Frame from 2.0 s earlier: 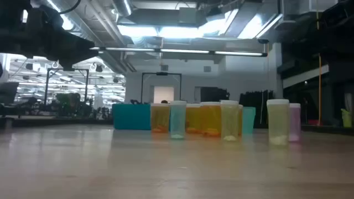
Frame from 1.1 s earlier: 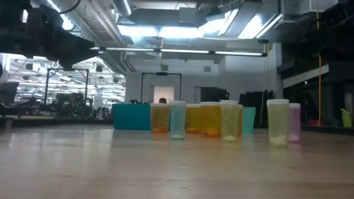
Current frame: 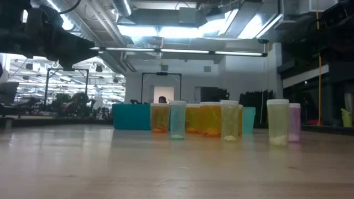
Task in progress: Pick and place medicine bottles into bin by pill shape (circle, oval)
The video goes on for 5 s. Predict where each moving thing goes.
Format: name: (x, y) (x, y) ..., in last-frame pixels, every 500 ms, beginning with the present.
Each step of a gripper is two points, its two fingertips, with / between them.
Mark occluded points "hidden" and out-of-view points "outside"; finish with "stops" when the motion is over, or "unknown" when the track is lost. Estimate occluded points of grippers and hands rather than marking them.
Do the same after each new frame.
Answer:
pale translucent pill bottle: hidden hidden hidden hidden hidden hidden hidden (241, 61) (221, 60) (211, 90) hidden
robot's right gripper: (308, 36)/(285, 47) (302, 34)/(283, 50) (306, 31)/(285, 50) (304, 15)/(289, 34) (306, 96)/(295, 102) (291, 113)/(278, 115) (281, 118)/(273, 119) (255, 80)/(253, 79) (215, 38)/(217, 38) (209, 101)/(211, 101) (203, 113)/(206, 113)

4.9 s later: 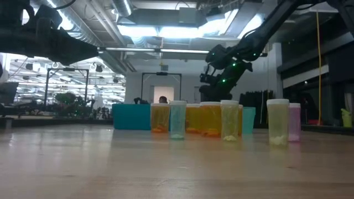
pink pill bottle: (293, 122) (293, 122) (293, 122) (293, 122) (293, 122) (293, 122) (293, 122) (286, 116) (252, 84) (227, 74) hidden
robot's right gripper: (204, 113)/(207, 112) (203, 113)/(207, 113) (213, 80)/(216, 83) (290, 80)/(284, 88) (344, 104)/(324, 113) (316, 112)/(301, 115) (293, 109)/(277, 111) (289, 114)/(277, 116) (245, 71)/(242, 71) (222, 79)/(225, 79) (214, 107)/(217, 107)

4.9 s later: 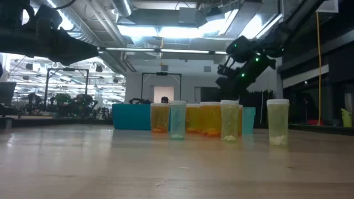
pale yellow pill bottle: (278, 122) (278, 122) (278, 122) (278, 122) (278, 122) (278, 122) (274, 122) (264, 113) (240, 70) (221, 81) (211, 97)
robot's right gripper: (216, 106)/(218, 106) (214, 115)/(217, 115) (213, 111)/(217, 111) (220, 68)/(221, 74) (305, 73)/(283, 83) (305, 115)/(278, 118) (277, 111)/(253, 112) (268, 107)/(257, 109) (238, 49)/(237, 51) (221, 77)/(223, 78) (200, 94)/(202, 95)

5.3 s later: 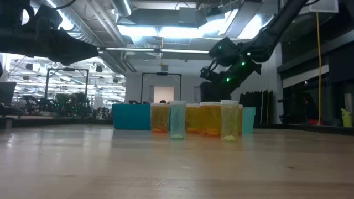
pale yellow pill bottle: (230, 121) (230, 121) (230, 121) (230, 121) (230, 121) (230, 121) (230, 121) (230, 121) (231, 116) (230, 90) (221, 75)
robot's right gripper: (198, 112)/(201, 112) (197, 112)/(201, 112) (197, 78)/(200, 80) (258, 75)/(249, 81) (292, 88)/(278, 96) (276, 84)/(260, 94) (267, 100)/(249, 104) (239, 113)/(224, 112) (226, 113)/(213, 113) (236, 65)/(231, 67) (217, 69)/(217, 69)

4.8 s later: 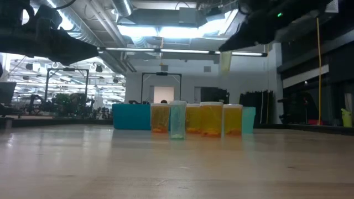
pale yellow pill bottle: (226, 61) (213, 97) hidden hidden hidden hidden hidden hidden hidden hidden hidden
robot's right gripper: (220, 51)/(220, 50) (207, 92)/(209, 92) (207, 109)/(209, 108) (207, 109)/(210, 109) (210, 113)/(212, 112) (209, 111)/(212, 111) (209, 111)/(212, 111) (208, 112)/(213, 111) (212, 98)/(216, 97) (227, 71)/(230, 77) (266, 66)/(257, 78)

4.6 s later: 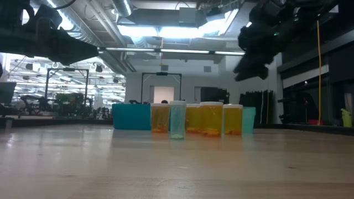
light blue pill bottle: (178, 120) (178, 120) (178, 120) (178, 120) (178, 120) (178, 120) (178, 120) (177, 120) (178, 112) (191, 82) (222, 91)
robot's right gripper: (237, 72)/(238, 80) (274, 68)/(262, 80) (272, 69)/(260, 81) (224, 98)/(218, 103) (171, 93)/(176, 95) (172, 95)/(178, 98) (175, 99)/(181, 100) (168, 107)/(175, 108) (168, 108)/(172, 109) (188, 54)/(192, 55) (215, 91)/(220, 91)

